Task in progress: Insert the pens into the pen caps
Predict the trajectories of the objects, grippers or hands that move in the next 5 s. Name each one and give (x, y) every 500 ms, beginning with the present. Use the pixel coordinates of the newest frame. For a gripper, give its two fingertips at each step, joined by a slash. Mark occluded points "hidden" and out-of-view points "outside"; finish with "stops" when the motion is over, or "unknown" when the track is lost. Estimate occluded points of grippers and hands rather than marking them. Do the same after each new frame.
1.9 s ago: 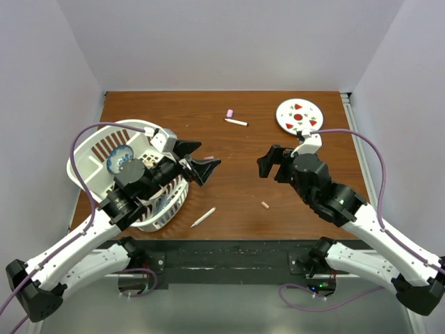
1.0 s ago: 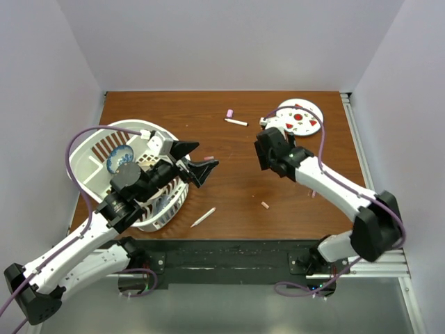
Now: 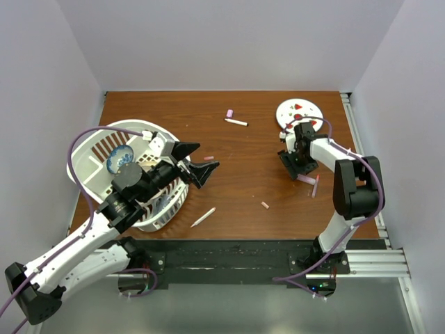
pink highlighter pen: (303, 178) (298, 179) (285, 171) (262, 152) (260, 148) (261, 147) (261, 145) (260, 145) (259, 145) (264, 141) (277, 145)
robot's left gripper: (200, 144)/(218, 161) (200, 144)/(218, 160) (198, 144)/(217, 159) (215, 153)/(230, 163) (242, 158)/(254, 170) (256, 157)/(261, 162) (259, 160)/(260, 161) (258, 160)/(258, 161) (259, 160)/(259, 161) (257, 156)/(260, 166) (231, 111)/(250, 118)
robot's right gripper: (293, 178)/(306, 172) (294, 177)/(299, 175) (282, 168)/(287, 166) (261, 147)/(265, 147) (261, 142)/(265, 143) (261, 142)/(264, 143) (252, 152)/(257, 151) (257, 146)/(258, 143) (255, 148)/(255, 146) (256, 149)/(256, 149) (277, 142)/(279, 141)

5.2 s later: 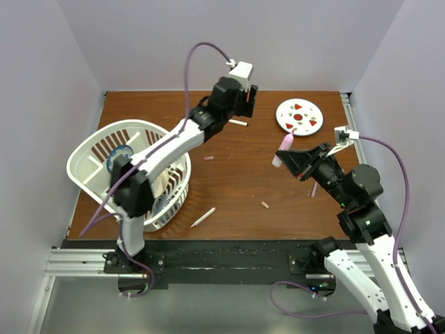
pink highlighter pen: (283, 149) (286, 154) (286, 155) (286, 155) (285, 154) (275, 150) (266, 147) (262, 145) (239, 136) (200, 129) (175, 137)
robot's left gripper: (235, 97)/(253, 103) (226, 110)/(240, 115) (221, 110)/(235, 115) (239, 95)/(256, 101) (241, 131)/(255, 140) (250, 148)/(255, 163) (257, 152)/(258, 164) (260, 154)/(261, 162) (254, 156)/(254, 158) (195, 135)/(197, 137) (174, 148)/(177, 149)
robot's right gripper: (279, 150)/(280, 150) (281, 156)/(283, 155) (280, 156)/(281, 155) (283, 158)/(284, 158) (280, 155)/(282, 154) (259, 144)/(260, 143) (258, 147)/(258, 146) (257, 150)/(257, 149) (253, 148)/(255, 142) (245, 104)/(257, 105) (238, 106)/(251, 110)

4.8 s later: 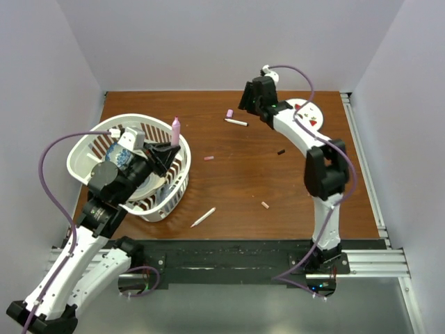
pink highlighter pen: (175, 135) (174, 141) (176, 143) (175, 142) (173, 142) (172, 142) (171, 142) (171, 142) (173, 142) (177, 143) (191, 149)
pink highlighter cap: (229, 113) (229, 113) (229, 113) hidden hidden hidden hidden hidden hidden (251, 189) (249, 182)
robot's left gripper: (176, 143)/(179, 145) (175, 149)/(178, 151) (177, 150)/(180, 152) (175, 150)/(178, 152) (174, 150)/(177, 152) (173, 149)/(176, 151) (172, 149)/(175, 151) (173, 149)/(176, 151) (174, 150)/(177, 152) (174, 150)/(177, 152) (191, 157)/(194, 159)
robot's right gripper: (242, 103)/(255, 107) (234, 111)/(247, 115) (226, 106)/(238, 109) (229, 112)/(236, 113) (235, 113)/(239, 113) (262, 114)/(266, 114) (255, 144)/(260, 144) (251, 182)/(256, 181) (249, 188)/(255, 187) (247, 185)/(252, 184) (245, 174)/(250, 173)

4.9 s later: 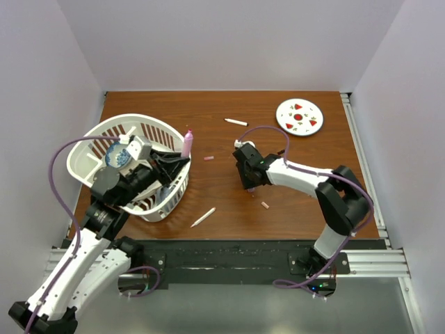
pink highlighter pen: (186, 147) (209, 158) (224, 163) (225, 162) (225, 161) (226, 163) (225, 163) (225, 163) (227, 164) (226, 168) (229, 172)
pink highlighter cap: (250, 188) (244, 158) (238, 142) (234, 139) (233, 139) (233, 139) (233, 139) (231, 138) (232, 146) (228, 152) (232, 158)
robot's left gripper: (186, 154)/(189, 157) (213, 172)/(215, 174) (222, 171)/(224, 173) (223, 170)/(225, 172) (223, 170)/(225, 172) (224, 171)/(226, 173) (223, 171)/(225, 173) (224, 172)/(226, 174) (224, 172)/(226, 174) (227, 177)/(229, 179) (226, 180)/(228, 182)
robot's right gripper: (247, 184)/(252, 182) (241, 131)/(246, 131) (238, 136)/(242, 137) (234, 133)/(238, 134) (233, 134)/(237, 135) (233, 134)/(237, 135) (233, 134)/(237, 135) (231, 133)/(235, 134) (231, 142)/(235, 142) (225, 151)/(229, 151) (230, 157)/(235, 157)

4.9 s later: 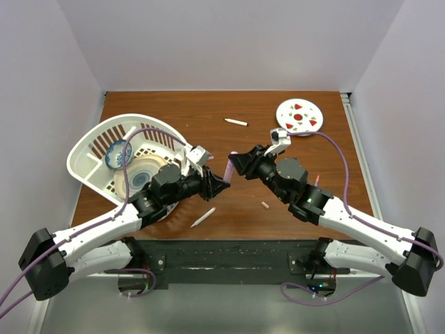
pink highlighter pen: (229, 171) (228, 175) (229, 180) (224, 164) (215, 134) (219, 151) (223, 168) (227, 185) stops
pink highlighter cap: (232, 157) (232, 161) (233, 167) (225, 152) (211, 122) (216, 139) (222, 156) (227, 173) stops
robot's left gripper: (226, 180)/(228, 182) (226, 182)/(228, 184) (226, 186)/(228, 188) (223, 160)/(225, 161) (220, 141)/(223, 142) (225, 171)/(226, 173) (229, 188)/(229, 191) (231, 197)/(230, 200) (230, 201)/(230, 204) (233, 196)/(232, 202) (234, 196)/(233, 199)
robot's right gripper: (230, 156)/(234, 156) (229, 163)/(233, 161) (231, 171)/(235, 170) (221, 200)/(223, 199) (228, 202)/(230, 202) (227, 178)/(244, 164) (230, 188)/(246, 172) (223, 189)/(234, 176) (222, 186)/(223, 185) (222, 184)/(224, 182) (222, 182)/(224, 180)

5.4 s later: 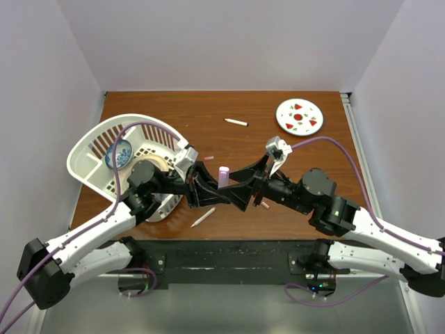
pink highlighter pen: (223, 184) (223, 186) (224, 191) (225, 191) (221, 181) (214, 168) (212, 168) (239, 153) (259, 156) (258, 165) (256, 166)
pink highlighter cap: (224, 172) (223, 173) (225, 179) (229, 179) (225, 168) (216, 155) (214, 154) (241, 138) hidden hidden hidden
robot's left gripper: (232, 196)/(231, 199) (231, 198)/(231, 201) (230, 202)/(230, 205) (230, 202)/(229, 205) (229, 195)/(228, 197) (222, 177)/(221, 180) (220, 180)/(219, 183) (219, 166)/(222, 185) (196, 152)/(212, 168) (177, 148)/(198, 161) (171, 146)/(194, 157)
robot's right gripper: (218, 189)/(228, 174) (212, 175)/(217, 168) (213, 182)/(214, 179) (215, 184)/(217, 181) (219, 175)/(220, 172) (201, 173)/(210, 164) (205, 168)/(206, 168) (224, 144)/(227, 143) (257, 152)/(259, 152) (255, 163)/(257, 163) (254, 163)/(262, 164)

